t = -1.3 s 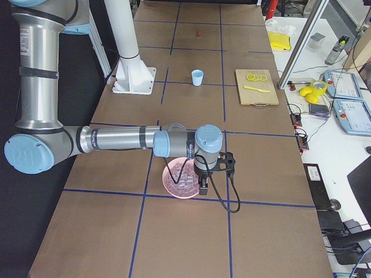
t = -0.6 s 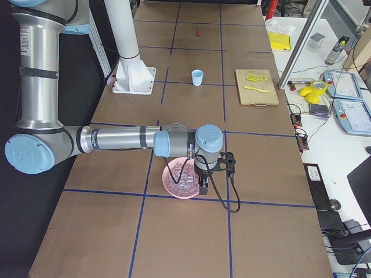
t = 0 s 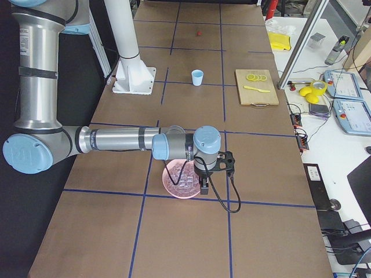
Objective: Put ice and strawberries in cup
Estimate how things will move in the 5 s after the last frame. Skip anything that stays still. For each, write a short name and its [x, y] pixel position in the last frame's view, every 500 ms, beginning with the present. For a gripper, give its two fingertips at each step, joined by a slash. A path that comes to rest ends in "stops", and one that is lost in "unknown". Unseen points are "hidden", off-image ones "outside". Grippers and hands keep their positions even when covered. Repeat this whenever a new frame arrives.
clear ice cube: [180, 177] [180, 177] [180, 177] [180, 177] [180, 177] [180, 177] [180, 177] [180, 177] [180, 177] [183, 170] [185, 162]
robot's right gripper: [202, 170]/[203, 190] [203, 161]/[202, 180] [195, 160]/[187, 176] [190, 160]/[179, 173] [185, 163]/[174, 175] [184, 166]/[174, 175] [184, 167]/[174, 176] [185, 169]/[175, 177] [185, 170]/[176, 178] [183, 173]/[178, 176] [183, 169]/[179, 173]

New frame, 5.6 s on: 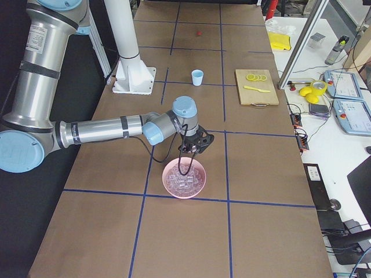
clear ice cube: [189, 151] [193, 119] [197, 87] [199, 69] hidden hidden hidden hidden hidden hidden hidden
robot's right gripper: [196, 146]/[192, 150] [203, 110]/[200, 114] [201, 78]/[198, 81] [200, 68]/[197, 71] [200, 68]/[197, 71] [201, 67]/[197, 72] [205, 66]/[198, 74] [209, 85]/[200, 95] [202, 118]/[196, 132] [189, 146]/[188, 163] [182, 166]/[186, 183]

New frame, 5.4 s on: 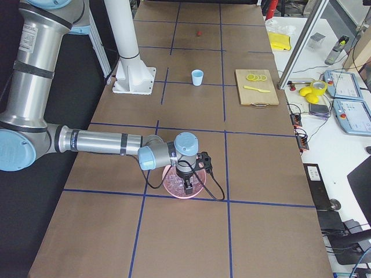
clear ice cube: [184, 185] [184, 185] [184, 185] [184, 185] [184, 185] [184, 185] [183, 184] [182, 182] [182, 178] [188, 166] [196, 132]
robot's right gripper: [182, 173]/[187, 191] [184, 173]/[188, 189] [183, 172]/[186, 188] [181, 174]/[183, 188] [181, 175]/[182, 186] [181, 177]/[182, 186] [180, 180]/[181, 185] [180, 179]/[181, 183] [180, 173]/[181, 177] [187, 160]/[188, 164] [202, 125]/[201, 129]

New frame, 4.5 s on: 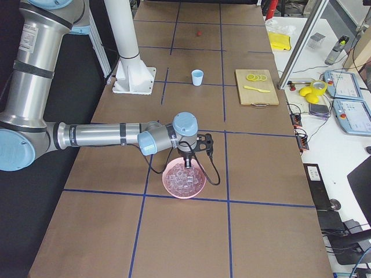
clear ice cube: [188, 166] [196, 131] [201, 102] [199, 85] [196, 69] hidden hidden hidden hidden hidden hidden
robot's right gripper: [188, 159]/[188, 164] [202, 125]/[202, 129] [203, 96]/[202, 99] [198, 74]/[197, 76] [197, 68]/[196, 71] [198, 69]/[197, 71] [199, 66]/[197, 72] [205, 67]/[200, 77] [209, 90]/[205, 102] [204, 123]/[204, 138] [200, 156]/[201, 173]

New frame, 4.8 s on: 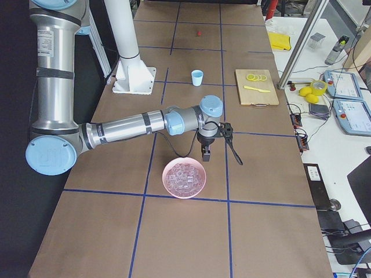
clear ice cube: [191, 184] [191, 184] [191, 184] [191, 184] [191, 184] [191, 184] [192, 171] [192, 157] [194, 131] [195, 94] [196, 75]
robot's right gripper: [203, 144]/[204, 160] [196, 162]/[196, 179] [193, 168]/[192, 185] [192, 168]/[191, 185] [190, 171]/[189, 186] [189, 178]/[189, 184] [190, 177]/[190, 181] [192, 163]/[191, 167] [198, 127]/[197, 131] [197, 87]/[196, 90] [198, 69]/[197, 72]

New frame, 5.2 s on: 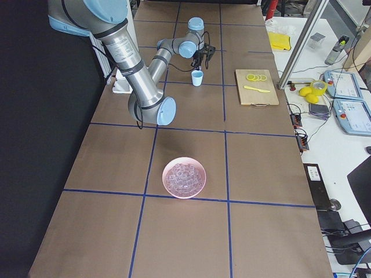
red strawberry: hidden hidden hidden hidden hidden hidden [199, 34] [199, 34] [199, 34] [197, 34] [194, 41]
robot's left gripper: outside outside [201, 0]/[200, 4] [200, 5]/[198, 9] [200, 14]/[198, 19] [199, 26]/[198, 31] [197, 31]/[195, 36] [196, 33]/[195, 38] [196, 35]/[195, 37] [196, 33]/[196, 35] [191, 43]/[190, 45]
robot's right gripper: [199, 68]/[197, 70] [198, 70]/[196, 72] [200, 67]/[195, 74] [202, 63]/[196, 72] [208, 68]/[201, 79] [209, 87]/[203, 101] [209, 92]/[203, 106] [209, 93]/[203, 107] [209, 93]/[204, 107] [209, 95]/[203, 109] [207, 102]/[202, 117]

